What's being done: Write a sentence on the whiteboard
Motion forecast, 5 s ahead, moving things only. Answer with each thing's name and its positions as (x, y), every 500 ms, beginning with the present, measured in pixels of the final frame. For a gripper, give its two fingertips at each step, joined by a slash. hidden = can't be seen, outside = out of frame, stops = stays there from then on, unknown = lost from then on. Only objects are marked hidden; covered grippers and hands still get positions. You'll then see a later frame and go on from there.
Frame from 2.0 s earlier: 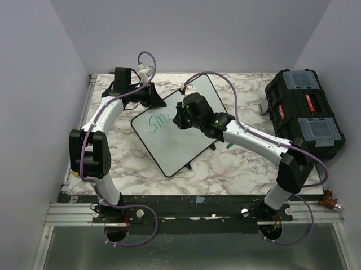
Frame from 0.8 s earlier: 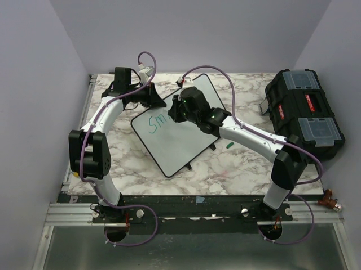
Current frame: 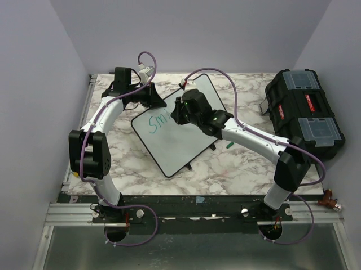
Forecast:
white marker with green tip: (177, 117) (177, 113) (177, 109) (177, 107) (180, 114) (183, 120) (186, 118) (188, 112) (187, 112) (187, 112) (188, 109)
robot's right gripper: (173, 114)/(174, 114) (179, 108)/(180, 108) (175, 105)/(176, 104) (173, 105)/(174, 105) (176, 113)/(177, 112) (179, 119)/(181, 119) (182, 116)/(183, 115) (184, 110)/(185, 110) (183, 110)/(185, 110) (184, 110)/(185, 110) (183, 107)/(184, 107)

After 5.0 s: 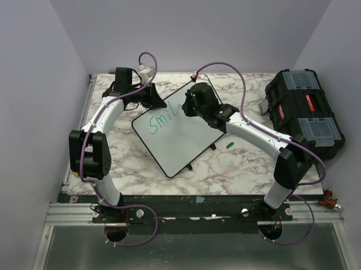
white marker with green tip: (188, 109) (186, 112) (188, 115) (191, 108) (195, 103) (196, 110) (196, 115) (188, 137) (183, 144) (179, 148) (174, 149)
robot's right gripper: (183, 107)/(185, 107) (182, 110)/(183, 110) (185, 113)/(186, 113) (187, 105)/(189, 105) (191, 100)/(192, 100) (192, 107)/(193, 107) (192, 113)/(193, 113) (184, 134)/(185, 134) (178, 142)/(179, 141) (175, 146)/(176, 146) (170, 147)/(171, 146)

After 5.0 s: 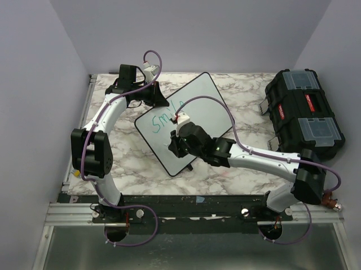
white marker with green tip: (174, 149) (173, 151) (176, 156) (178, 159) (178, 158) (177, 156) (176, 154) (175, 153) (176, 147) (178, 147) (178, 154)
robot's right gripper: (169, 147)/(171, 146) (168, 149)/(169, 148) (171, 151)/(172, 151) (174, 157)/(175, 157) (174, 156)/(175, 155) (173, 153)/(174, 153) (171, 151)/(172, 150) (171, 151)/(172, 150) (171, 143)/(172, 143) (175, 147)/(176, 146) (174, 152)/(175, 151)

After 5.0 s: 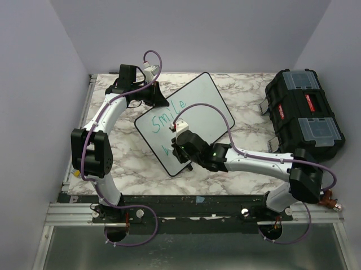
robot's right gripper: (174, 152)/(175, 151) (174, 152)/(175, 151) (176, 151)/(177, 150) (176, 148)/(177, 147) (173, 149)/(174, 149) (174, 154)/(175, 153) (180, 153)/(181, 152) (178, 146)/(179, 145) (174, 148)/(175, 148) stops

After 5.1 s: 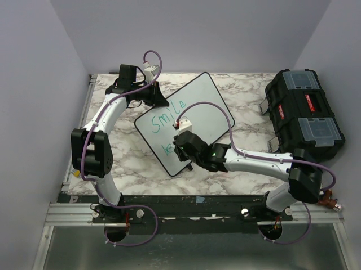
white marker with green tip: (180, 152) (181, 153) (182, 152) (187, 149) (192, 144) (198, 140) (198, 138) (193, 139) stops
robot's right gripper: (176, 149)/(177, 148) (176, 150)/(177, 150) (177, 151)/(179, 151) (184, 145)/(185, 144) (188, 143)/(189, 142) (195, 136)/(197, 135) (194, 136)/(195, 135) (188, 136)/(189, 135) (185, 139)/(186, 139) (187, 139)/(188, 139) (188, 137)/(189, 136)

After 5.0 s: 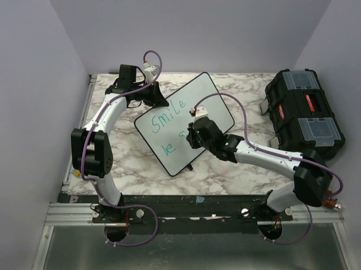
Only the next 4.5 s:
white marker with green tip: (192, 140) (191, 136) (195, 148) (188, 146) (193, 130) (200, 138) (198, 139) (198, 140) (196, 140) (193, 135)
robot's right gripper: (188, 137)/(189, 136) (187, 134)/(188, 133) (190, 147)/(191, 146) (185, 147)/(186, 147) (186, 125)/(187, 125) (195, 136)/(196, 135) (193, 136)/(195, 136) (194, 138)/(195, 138) (192, 137)/(193, 136) (189, 132)/(190, 132)

